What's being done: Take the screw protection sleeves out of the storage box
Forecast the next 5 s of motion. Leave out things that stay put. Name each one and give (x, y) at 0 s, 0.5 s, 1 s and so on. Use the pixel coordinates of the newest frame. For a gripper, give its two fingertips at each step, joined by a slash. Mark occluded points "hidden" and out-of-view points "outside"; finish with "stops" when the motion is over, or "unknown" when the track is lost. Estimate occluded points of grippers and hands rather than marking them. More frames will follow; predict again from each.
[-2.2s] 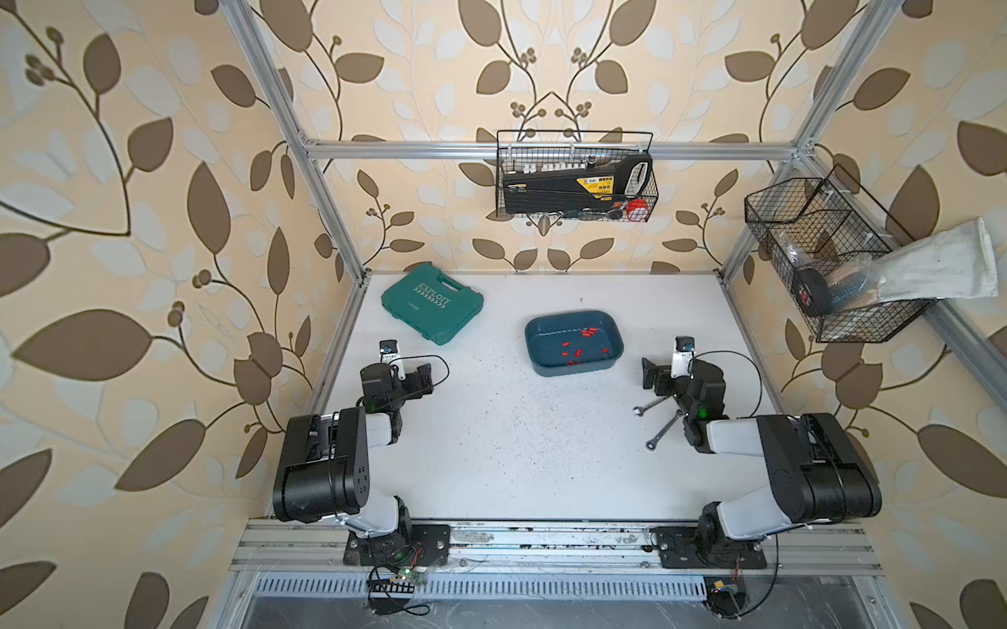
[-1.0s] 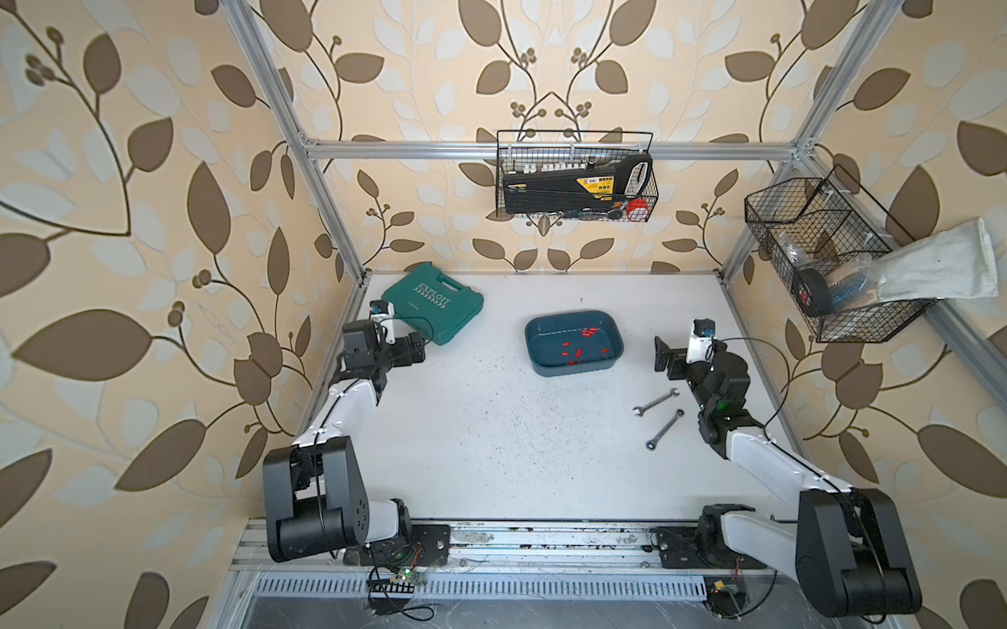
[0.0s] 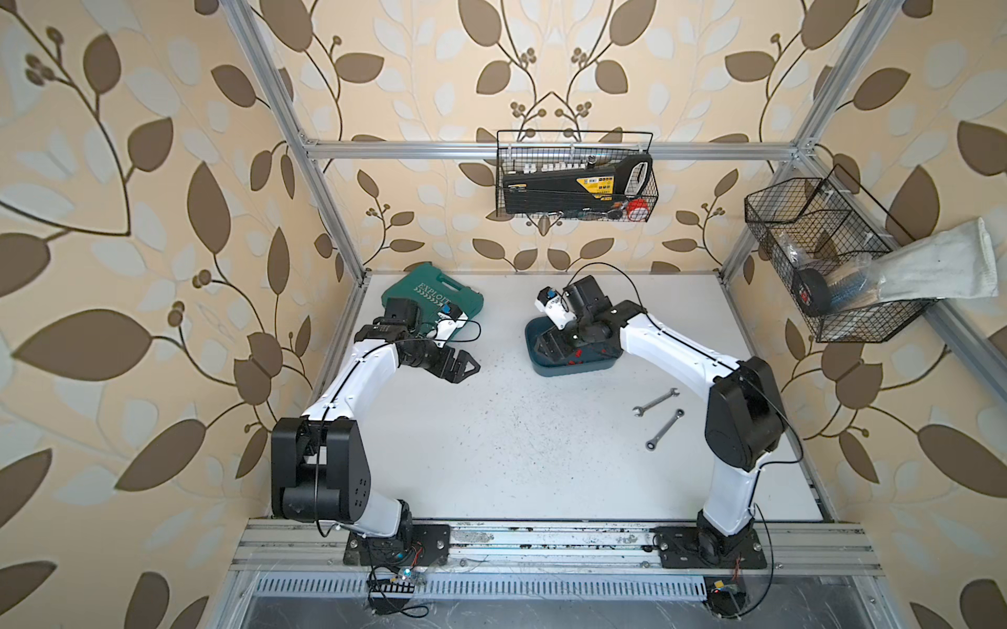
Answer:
dark teal storage box: (574, 343) (574, 342) (582, 338) (590, 351) (595, 365) (599, 373) stops
robot's left gripper: (451, 355)/(478, 368) (447, 348)/(475, 364) (446, 348)/(474, 364) (447, 350)/(475, 368) (457, 356)/(481, 376) (459, 359)/(482, 379) (460, 359)/(483, 379) (462, 358)/(484, 377) (479, 352)/(499, 375) stops
robot's right gripper: (538, 350)/(559, 335) (519, 344)/(534, 336) (535, 352)/(538, 350) (568, 370)/(569, 368) (595, 398)/(595, 396) (601, 409)/(601, 407) (604, 428)/(603, 419) (599, 397)/(602, 378) (592, 361)/(601, 349) (594, 363)/(597, 347) (593, 367)/(593, 353)

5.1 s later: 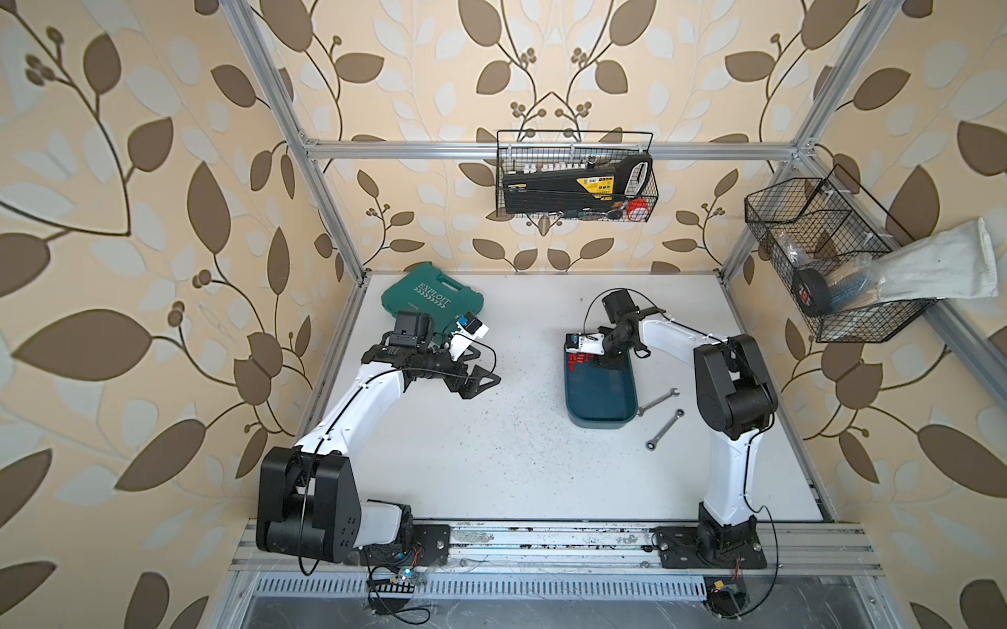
red screw sleeve: (588, 355) hidden (588, 355) (588, 355) hidden (588, 355) (588, 355) hidden (590, 362) (591, 359) (544, 370)
robot's right gripper: (593, 366)/(593, 353) (597, 368)/(597, 367) (597, 362)/(597, 349) (594, 366)/(593, 352) (597, 363)/(596, 356) (598, 365)/(598, 364) (597, 362)/(595, 349) (596, 362)/(594, 349) (598, 357)/(597, 356) (599, 358)/(599, 357) (549, 371)/(549, 370)

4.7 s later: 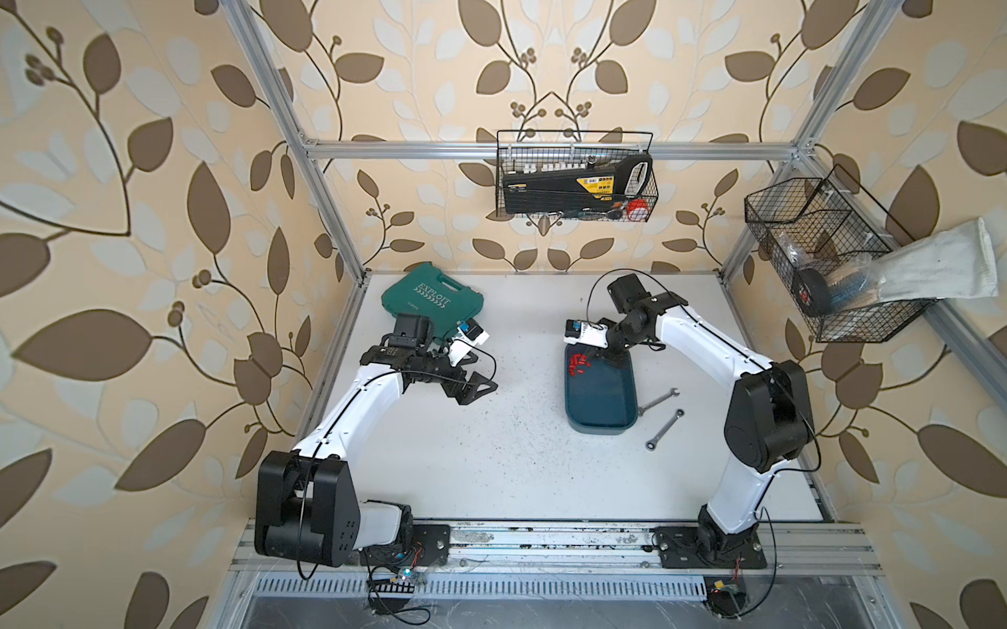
red screw sleeve: (592, 357) (537, 375) (521, 387) (521, 388) (521, 388) (521, 388) hidden hidden (521, 388) stops
red screw sleeve: (581, 365) hidden (581, 365) (581, 365) hidden hidden hidden hidden hidden (521, 382) (521, 382)
robot's left gripper: (477, 360)/(495, 387) (450, 359)/(473, 379) (446, 359)/(471, 376) (465, 362)/(487, 382) (470, 364)/(490, 384) (506, 359)/(518, 388) (515, 362)/(528, 390) (505, 359)/(519, 387) (470, 350)/(487, 377) stops
robot's right gripper: (587, 359)/(587, 358) (529, 379)/(529, 378) (522, 386)/(526, 377) (573, 358)/(579, 345) (585, 383)/(590, 371) (585, 382)/(589, 371) (580, 374)/(582, 369) (587, 375)/(587, 374) (546, 373)/(546, 372) (524, 379)/(525, 377) (521, 384)/(527, 376)

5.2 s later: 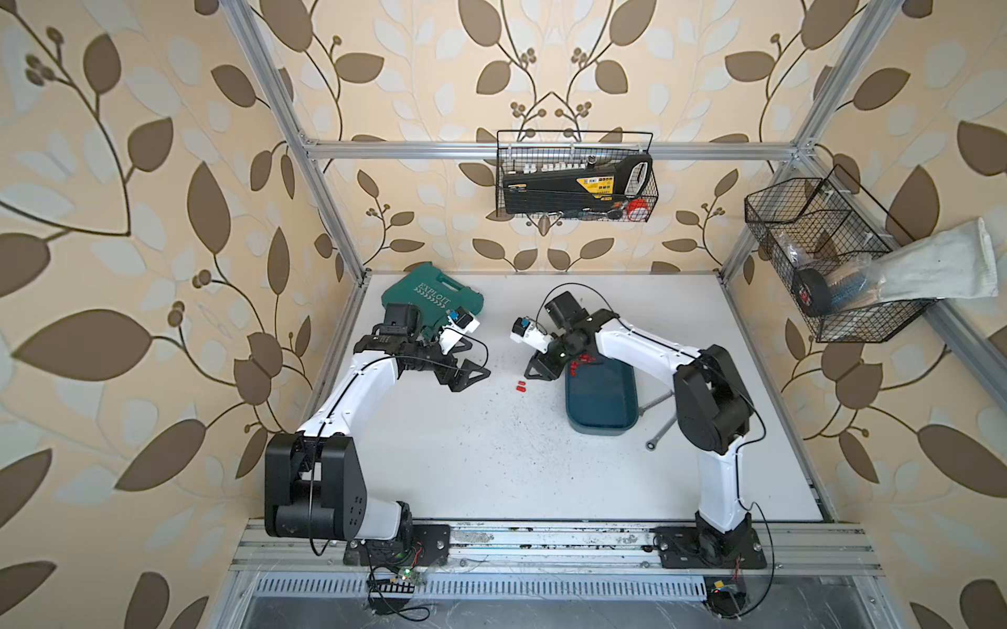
robot's left gripper: (471, 346)/(488, 373) (521, 339)/(537, 366) (572, 352)/(582, 375) (584, 350)/(594, 364) (586, 357)/(594, 366) (585, 361)/(589, 368) (587, 365)/(588, 366) (589, 366)/(590, 367) (547, 366)/(547, 366) (512, 383)/(513, 383) (510, 383)/(516, 391)
robot's right gripper: (527, 375)/(533, 365) (599, 357)/(608, 345) (657, 338)/(673, 333) (661, 334)/(678, 329) (661, 333)/(679, 328) (660, 332)/(678, 327) (660, 331)/(678, 326) (661, 330)/(679, 325) (642, 343)/(660, 334) (608, 377)/(622, 362) (608, 380)/(622, 365)

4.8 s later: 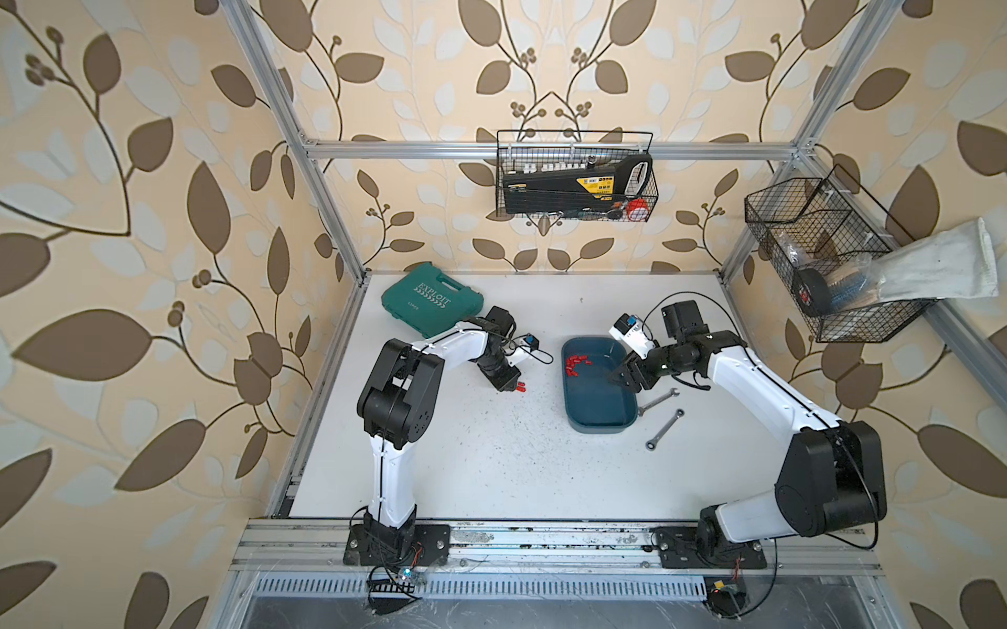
red screw sleeve: (571, 366) (571, 366) (571, 366) (571, 366) (571, 366) (571, 366) (574, 368) hidden hidden (524, 393) (524, 393)
robot's left gripper: (511, 385)/(515, 390) (506, 370)/(519, 386) (500, 366)/(517, 388) (510, 367)/(525, 389) (510, 367)/(525, 389) (509, 366)/(524, 388) (507, 367)/(522, 389) (489, 361)/(506, 384) (468, 353)/(487, 373) stops
robot's right gripper: (608, 380)/(622, 365) (605, 383)/(618, 366) (591, 390)/(600, 370) (588, 378)/(595, 362) (588, 374)/(593, 361) (588, 366)/(589, 362) (594, 368)/(594, 367) (569, 370)/(569, 369) (529, 388)/(529, 387) (523, 396)/(524, 394) (526, 396)/(530, 388)

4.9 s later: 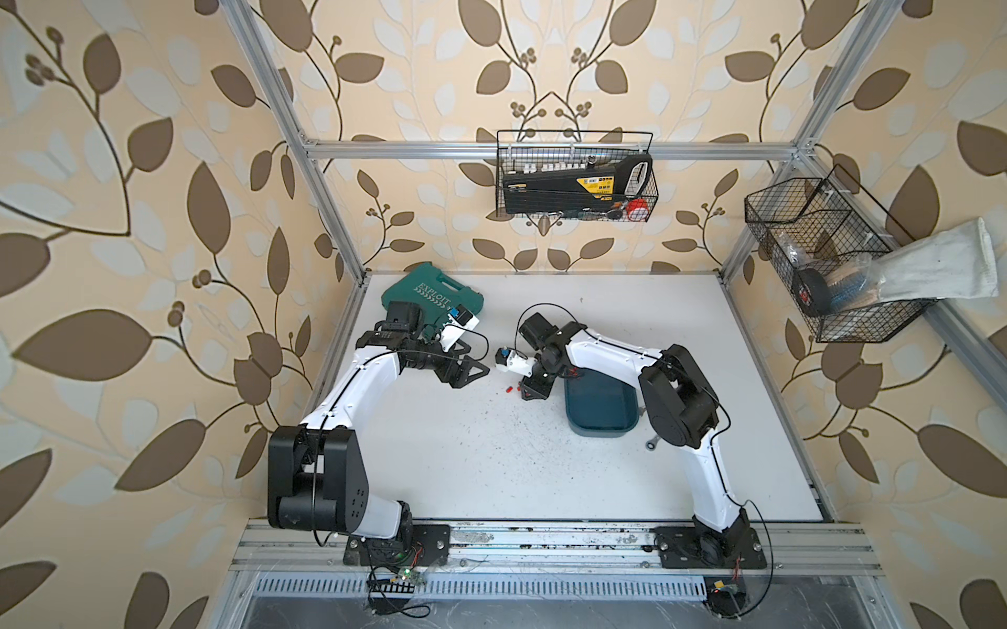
red screw sleeve: (573, 374) (573, 374) (573, 374) (573, 374) (573, 374) (573, 374) (574, 371) hidden (532, 382) stops
robot's left gripper: (470, 350)/(488, 371) (476, 347)/(494, 369) (494, 353)/(511, 375) (494, 355)/(511, 376) (494, 356)/(510, 378) (492, 358)/(510, 379) (492, 356)/(509, 379) (479, 359)/(494, 389) (474, 362)/(489, 392) (476, 359)/(492, 390) (514, 348)/(526, 381)
robot's right gripper: (525, 398)/(528, 389) (558, 368)/(563, 356) (585, 383)/(591, 372) (579, 384)/(585, 373) (579, 382)/(582, 375) (579, 378)/(580, 377) (585, 365)/(585, 364) (541, 371)/(541, 370) (531, 386)/(534, 382) (532, 382)/(538, 371) (593, 359)/(602, 347)

